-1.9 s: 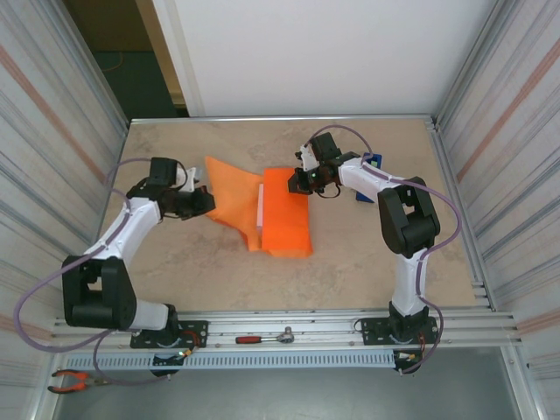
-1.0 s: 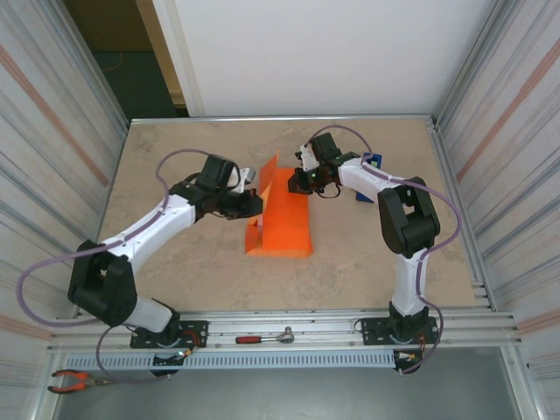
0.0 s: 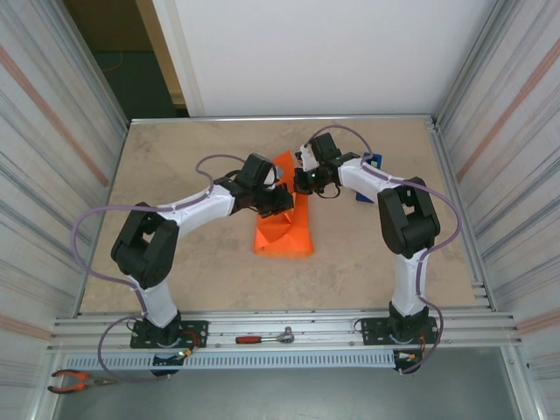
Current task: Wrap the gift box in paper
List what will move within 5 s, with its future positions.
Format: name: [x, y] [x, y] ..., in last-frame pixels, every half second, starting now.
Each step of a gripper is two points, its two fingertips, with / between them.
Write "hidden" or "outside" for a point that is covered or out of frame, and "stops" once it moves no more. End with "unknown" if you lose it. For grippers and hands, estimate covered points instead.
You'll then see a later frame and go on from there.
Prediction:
robot's left gripper: [294, 207]/[294, 206] [296, 211]/[296, 211] [297, 211]/[297, 211] [300, 211]/[300, 211] [300, 211]/[300, 211] [300, 212]/[309, 208] [260, 191]/[272, 185] [255, 206]/[268, 201] [261, 209]/[276, 206] stops
robot's right gripper: [288, 190]/[288, 190] [288, 190]/[288, 190] [288, 189]/[288, 189] [305, 165]/[320, 172] [296, 183]/[314, 191] [299, 191]/[309, 196] [299, 192]/[307, 197] [299, 193]/[306, 197] [298, 193]/[305, 197] [303, 189]/[314, 196] [370, 166]/[377, 176]

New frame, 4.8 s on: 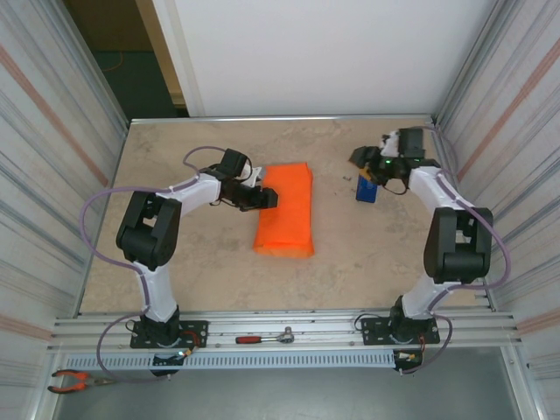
piece of clear tape: hidden hidden [370, 181] [370, 181] [370, 181] [372, 175] [369, 182] [367, 197] [354, 197] [338, 192] [322, 187]
robot's right gripper: [349, 160]/[358, 170] [375, 174]/[379, 181] [372, 179]/[375, 184] [370, 179]/[371, 181] [371, 179]/[371, 179] [372, 173]/[372, 173] [371, 179]/[371, 179] [368, 197]/[368, 197] [368, 199]/[368, 199] [354, 201]/[354, 201] [322, 184]/[322, 184]

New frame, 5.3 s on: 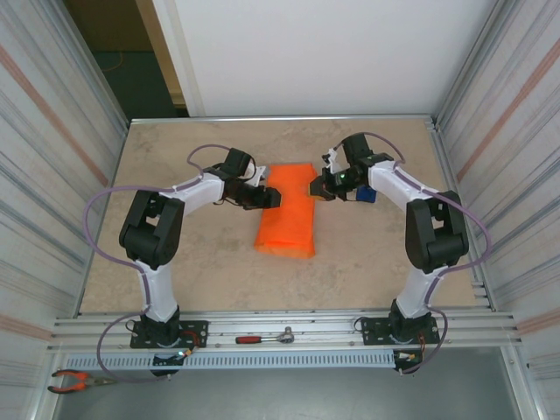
robot's right gripper: [308, 194]/[308, 194] [312, 203]/[312, 203] [310, 202]/[312, 203] [307, 201]/[313, 203] [306, 199]/[314, 202] stops

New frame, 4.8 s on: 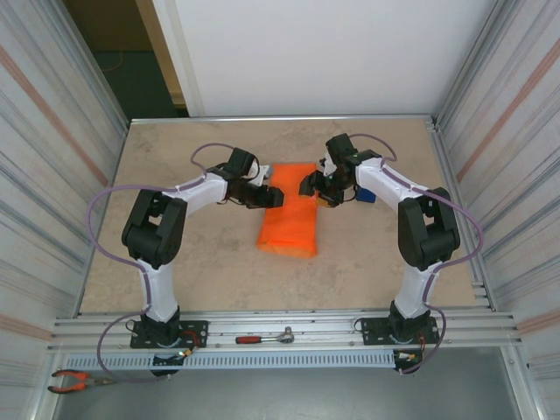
piece of clear tape: [311, 198] [311, 198] [311, 197] [312, 196] [312, 196] [312, 196] [312, 196] [311, 196] [308, 196] [306, 196] [301, 188]
robot's left gripper: [269, 205]/[282, 205] [269, 205]/[282, 205] [269, 205]/[282, 205] [269, 206]/[282, 205] [269, 205]/[282, 205] [269, 205]/[282, 205] [269, 205]/[283, 205] [269, 205]/[283, 205] [256, 202]/[271, 199] [253, 193]/[268, 187] [258, 204]/[271, 196]
robot's right gripper: [303, 195]/[317, 201] [310, 200]/[326, 203] [315, 198]/[330, 201] [320, 198]/[320, 198] [318, 201]/[318, 201] [321, 207]/[321, 207] [318, 208]/[318, 208] [316, 209]/[318, 211] [317, 214]/[325, 219] [306, 181]/[320, 192] [292, 165]/[303, 176]

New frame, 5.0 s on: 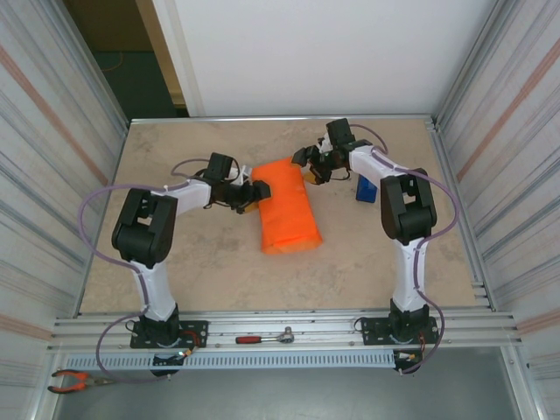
robot's left gripper: [259, 204]/[271, 196] [248, 179]/[261, 169] [265, 181]/[269, 178] [270, 180]/[270, 180] [258, 183]/[272, 173] [236, 195]/[246, 186] [243, 228]/[245, 226] [259, 238]/[262, 237] [245, 233]/[260, 230] [235, 217]/[259, 212] [256, 226]/[281, 229]
robot's right gripper: [292, 165]/[303, 176] [293, 155]/[310, 168] [286, 175]/[295, 181] [296, 182]/[296, 182] [300, 162]/[319, 176] [309, 199]/[329, 210] [331, 233]/[333, 234] [311, 245]/[311, 245] [322, 236]/[335, 240] [322, 215]/[347, 225] [301, 223]/[326, 229]

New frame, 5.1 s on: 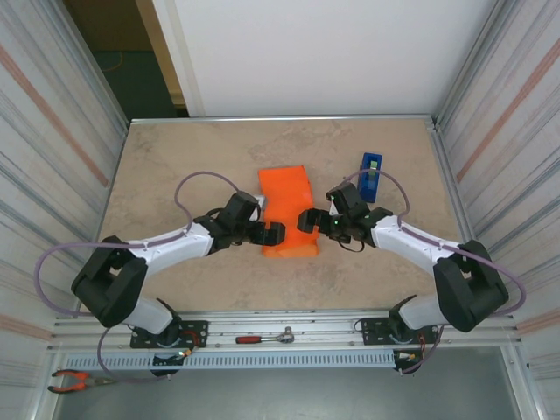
robot's left gripper: [255, 228]/[281, 232] [250, 231]/[276, 235] [248, 230]/[274, 234] [249, 231]/[276, 236] [257, 231]/[272, 232] [265, 235]/[272, 236] [268, 239]/[268, 239] [264, 242]/[264, 242] [264, 242]/[265, 242] [258, 239]/[272, 241] [266, 242]/[267, 242]
robot's right gripper: [301, 224]/[327, 231] [304, 229]/[329, 235] [305, 228]/[326, 233] [310, 231]/[323, 234] [309, 233]/[317, 235] [310, 235]/[315, 237] [311, 240]/[313, 240] [306, 238]/[326, 243] [307, 239]/[307, 239] stops

